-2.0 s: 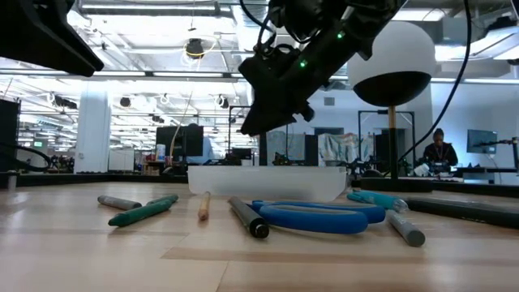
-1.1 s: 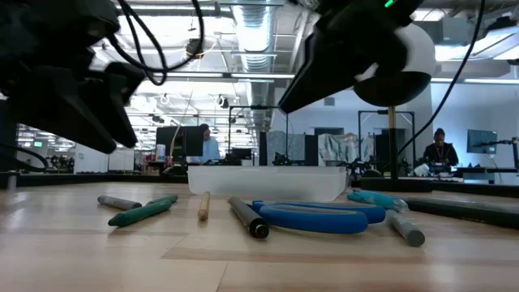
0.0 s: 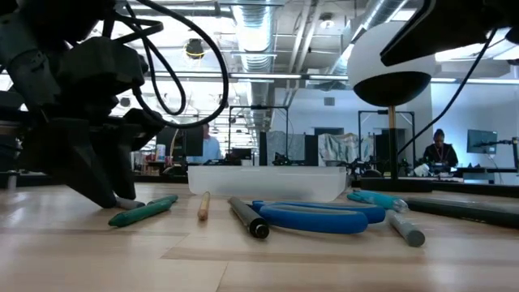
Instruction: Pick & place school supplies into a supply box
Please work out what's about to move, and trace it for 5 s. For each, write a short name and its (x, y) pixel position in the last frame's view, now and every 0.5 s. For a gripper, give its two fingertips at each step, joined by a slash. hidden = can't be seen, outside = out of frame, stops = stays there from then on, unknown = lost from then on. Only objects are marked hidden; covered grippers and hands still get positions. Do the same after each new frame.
gray crayon: (122, 203) (122, 203) (122, 203) (107, 203) (97, 203) (85, 201) (83, 195) (102, 182) (193, 127) (245, 119) hidden
green crayon: (141, 213) (158, 214) stops
robot's left gripper: (131, 205)/(116, 210) (122, 210)/(116, 212) (120, 211)/(113, 213) (89, 217)/(82, 218) (86, 212)/(79, 213) (68, 217)/(63, 218) (69, 192)/(67, 192) (104, 181)/(103, 182) (195, 126)/(195, 127) (251, 118)/(251, 118) (251, 120)/(250, 123)
robot's right gripper: (382, 63)/(381, 58) (378, 66)/(377, 61) (378, 66)/(377, 62) (371, 69)/(372, 65) (370, 78)/(371, 73) (370, 78)/(371, 73) (370, 78)/(371, 73) (370, 78)/(371, 73) (367, 80)/(368, 75) (368, 80)/(369, 75) (372, 88)/(373, 84)

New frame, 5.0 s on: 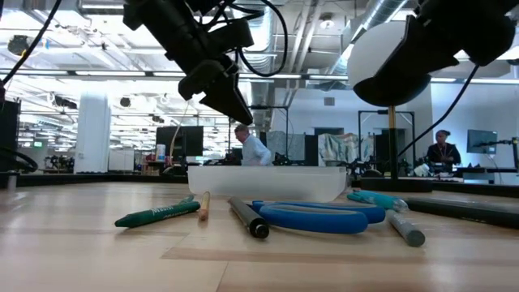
robot's left gripper: (251, 120)/(250, 123) (206, 146)/(202, 150) (183, 159)/(177, 165) (183, 158)/(178, 164) (187, 156)/(182, 162) (198, 152)/(194, 157) (198, 152)/(194, 157) (197, 153)/(193, 158) (195, 155)/(192, 159) (194, 155)/(191, 159) (190, 154)/(185, 158)
robot's right gripper: (372, 88)/(373, 84) (417, 133)/(422, 133) (471, 171)/(478, 169) (496, 210)/(502, 203) (517, 200)/(515, 191) outside/(517, 196) outside outside outside outside outside

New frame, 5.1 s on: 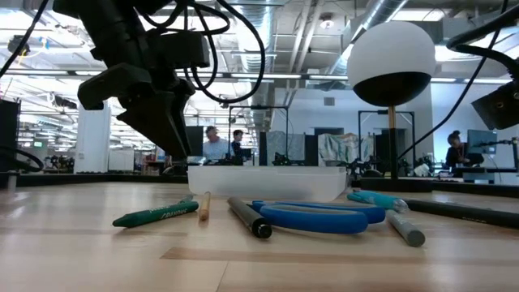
dark pen: hidden hidden hidden hidden hidden hidden (362, 142) (334, 141) hidden hidden hidden
robot's left gripper: (190, 154)/(185, 158) (190, 154)/(185, 158) (190, 154)/(185, 158) (190, 154)/(185, 158) (192, 154)/(187, 157) (192, 153)/(187, 157) (192, 153)/(187, 157) (179, 157)/(174, 162) (162, 149)/(157, 157) (152, 154)/(144, 161) (59, 172)/(45, 178)
robot's right gripper: outside outside outside outside outside outside (390, 143)/(390, 142) (321, 142)/(321, 142) (299, 144)/(300, 143) (296, 138)/(299, 131) (327, 124)/(328, 114)

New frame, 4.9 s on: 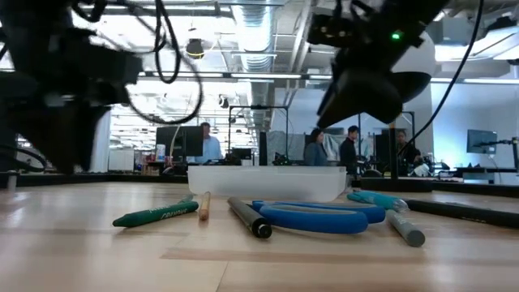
pink marker: hidden hidden hidden hidden hidden hidden hidden hidden hidden (4, 200) (13, 183)
pink marker: hidden hidden hidden hidden hidden hidden hidden hidden hidden (11, 200) (41, 202)
robot's left gripper: (83, 171)/(69, 177) outside outside outside outside outside outside outside outside outside outside
robot's right gripper: (319, 125)/(319, 115) (349, 117)/(351, 107) (353, 113)/(355, 104) stops

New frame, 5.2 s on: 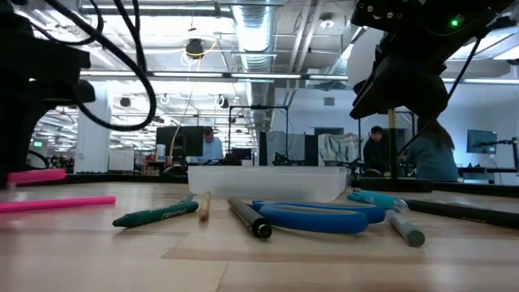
pink marker: (16, 177) (136, 132) (233, 116) (254, 124) (260, 147) (259, 152) hidden hidden hidden hidden hidden
robot's left gripper: (11, 179)/(5, 180) (149, 129)/(147, 131) (247, 113)/(246, 114) (257, 124)/(256, 125) (263, 153)/(261, 156) (264, 150)/(261, 155) (250, 125)/(247, 133) (163, 99)/(159, 101) (142, 97)/(137, 97) (141, 103)/(135, 103) (140, 102)/(135, 102)
robot's right gripper: (353, 115)/(355, 107) (353, 115)/(355, 107) (353, 115)/(355, 107) (353, 115)/(355, 107) (366, 131)/(367, 121) (368, 136)/(370, 126) (367, 130)/(369, 120) (387, 129)/(390, 125) (407, 141)/(414, 139) (407, 161)/(416, 160) (416, 189)/(428, 183)

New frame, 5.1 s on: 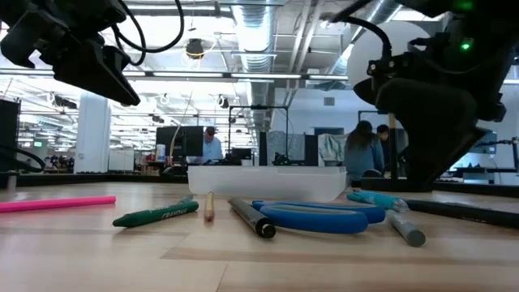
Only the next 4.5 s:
slim gray pen: (454, 204) (454, 204) (457, 204) (473, 205) (492, 207) (496, 204) (443, 180) (389, 156) (339, 143) (311, 146)
robot's left gripper: (141, 102)/(135, 101) (143, 99)/(137, 98) (142, 98)/(136, 96) (141, 98)/(135, 96) (143, 97)/(137, 95) (147, 91)/(141, 89) (148, 89)/(142, 87) (150, 85)/(145, 82) stops
robot's right gripper: (413, 187)/(426, 182) (425, 208)/(434, 202) (462, 225)/(466, 220) (517, 230)/(517, 230) outside outside outside (444, 132)/(444, 132) (338, 147)/(338, 147) (301, 147)/(301, 147)

